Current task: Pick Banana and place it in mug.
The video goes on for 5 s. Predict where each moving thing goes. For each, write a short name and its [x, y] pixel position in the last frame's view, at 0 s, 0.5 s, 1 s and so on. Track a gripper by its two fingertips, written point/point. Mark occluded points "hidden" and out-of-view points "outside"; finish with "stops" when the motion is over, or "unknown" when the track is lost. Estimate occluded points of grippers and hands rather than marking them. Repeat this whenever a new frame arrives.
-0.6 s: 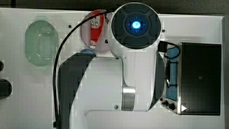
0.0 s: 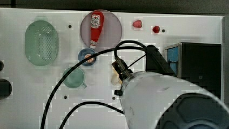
peeled yellow banana: [119, 76] hidden hidden hidden [119, 76] [123, 75] [128, 74] [126, 72] hidden [69, 82] [71, 82]
robot gripper: [132, 91]/[158, 93] [122, 79]/[144, 79] [115, 70]/[132, 70] [116, 72]/[128, 72] [116, 75]/[125, 75] [120, 75]/[128, 75] [125, 73]/[134, 73] [123, 79]/[133, 79] [86, 81]/[96, 81] [61, 81]/[69, 85] [62, 79]/[69, 85]

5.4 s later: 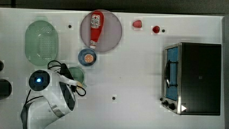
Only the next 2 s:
peeled yellow banana: [74, 82] [74, 77] stops
robot gripper: [67, 78]/[72, 84] [65, 74]/[74, 85] [80, 74]/[94, 81] [96, 74]/[116, 77] [107, 74]/[132, 74]

